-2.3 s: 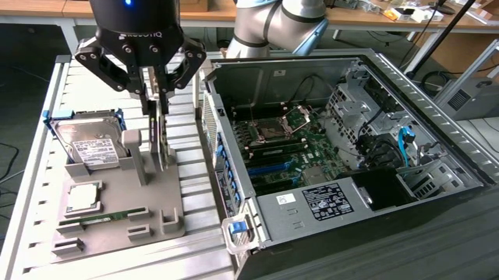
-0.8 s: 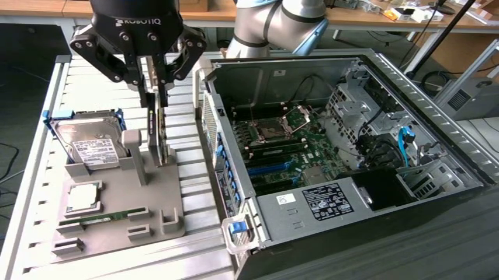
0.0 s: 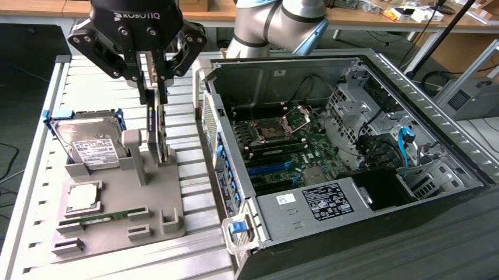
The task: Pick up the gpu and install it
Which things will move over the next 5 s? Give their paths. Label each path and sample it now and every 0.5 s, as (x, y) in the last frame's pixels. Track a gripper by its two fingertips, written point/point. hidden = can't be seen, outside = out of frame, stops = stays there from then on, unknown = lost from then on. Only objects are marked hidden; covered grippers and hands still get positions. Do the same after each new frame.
black graphics card: (156, 120) (155, 117) (155, 114) (155, 111) (154, 109) (154, 107) (153, 103) (152, 100) (152, 97) (151, 94) (150, 91)
gripper: (161, 98)/(147, 99) (161, 96)/(147, 96) (160, 93)/(146, 93) (160, 90)/(146, 90) (160, 86)/(145, 87) (159, 83)/(145, 84) (159, 81)/(144, 81) (158, 76)/(143, 77) (158, 73)/(143, 73) (157, 69)/(142, 69) (157, 65)/(141, 65)

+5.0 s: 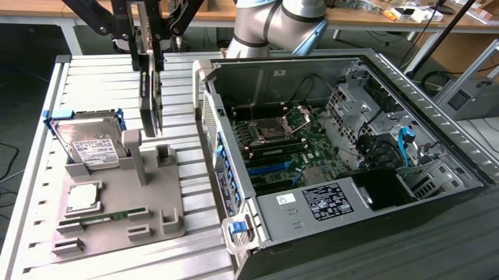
black graphics card: (150, 91) (150, 89) (149, 86) (149, 83) (152, 83) (156, 83) (160, 83) (165, 84) (169, 85) (172, 86) (175, 87)
gripper: (157, 65)/(141, 65) (156, 62)/(141, 63) (156, 59)/(140, 59) (156, 57)/(139, 57) (156, 57)/(139, 57) (161, 57)/(145, 57) (167, 57)/(151, 58) (171, 58)/(155, 58) (175, 59)/(160, 60) (178, 61)/(162, 61) (180, 62)/(165, 62)

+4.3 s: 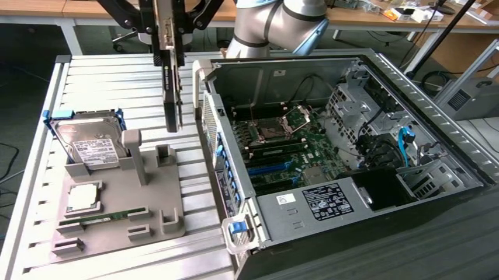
black graphics card: (172, 86) (174, 86) (176, 87) (178, 88) (180, 89) (182, 90) (184, 90) (186, 91) (188, 91) (191, 92) (193, 93)
gripper: (177, 60)/(161, 60) (180, 62)/(164, 62) (182, 63)/(166, 63) (184, 64)/(169, 64) (186, 64)/(170, 65) (187, 65)/(172, 66) (189, 66)/(174, 66) (191, 67)/(175, 67) (193, 68)/(178, 68) (196, 69)/(181, 69) (199, 69)/(183, 70)

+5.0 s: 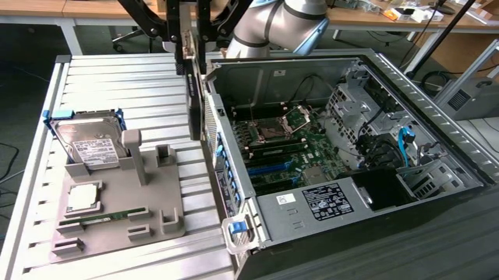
black graphics card: (193, 93) (197, 93) (200, 94) (203, 94) (206, 95) (208, 95) (211, 95) (214, 96) (217, 96) (220, 96) (225, 97)
gripper: (199, 69)/(183, 70) (202, 70)/(186, 71) (204, 71)/(189, 71) (207, 72)/(192, 72) (210, 72)/(194, 73) (212, 73)/(197, 74) (214, 74)/(199, 74) (218, 74)/(203, 75) (221, 75)/(206, 75) (224, 75)/(209, 76) (228, 76)/(213, 77)

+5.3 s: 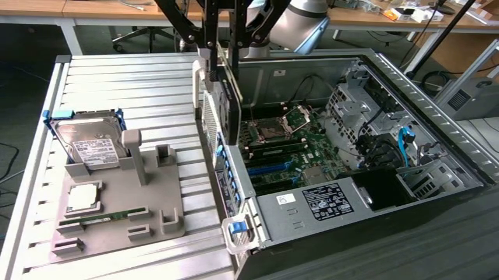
black graphics card: (227, 97) (232, 98) (238, 99) (245, 100) (253, 102) (261, 104) (267, 105) (271, 105) (274, 104) (270, 97) (265, 90)
gripper: (230, 76)/(215, 77) (233, 77)/(219, 78) (237, 78)/(223, 78) (240, 78)/(225, 79) (245, 79)/(231, 80) (257, 82)/(242, 82) (268, 84)/(254, 85) (272, 84)/(258, 85) (276, 85)/(262, 86) (272, 78)/(259, 79) (267, 69)/(254, 69)

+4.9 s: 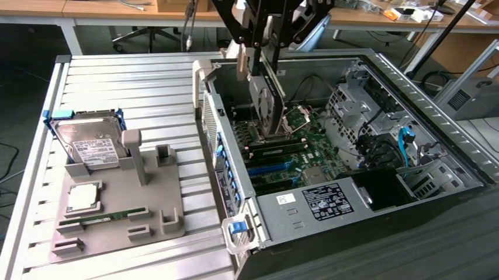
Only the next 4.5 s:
black graphics card: (265, 91) (262, 86) (260, 82) (262, 82) (265, 82) (268, 83) (272, 83) (275, 84) (279, 84) (282, 85)
gripper: (268, 71)/(255, 72) (263, 62)/(251, 62) (264, 62)/(252, 62) (265, 62)/(253, 62) (268, 63)/(256, 63) (271, 63)/(259, 63) (276, 64)/(265, 64) (280, 65)/(268, 65) (284, 65)/(272, 65) (287, 66)/(275, 66)

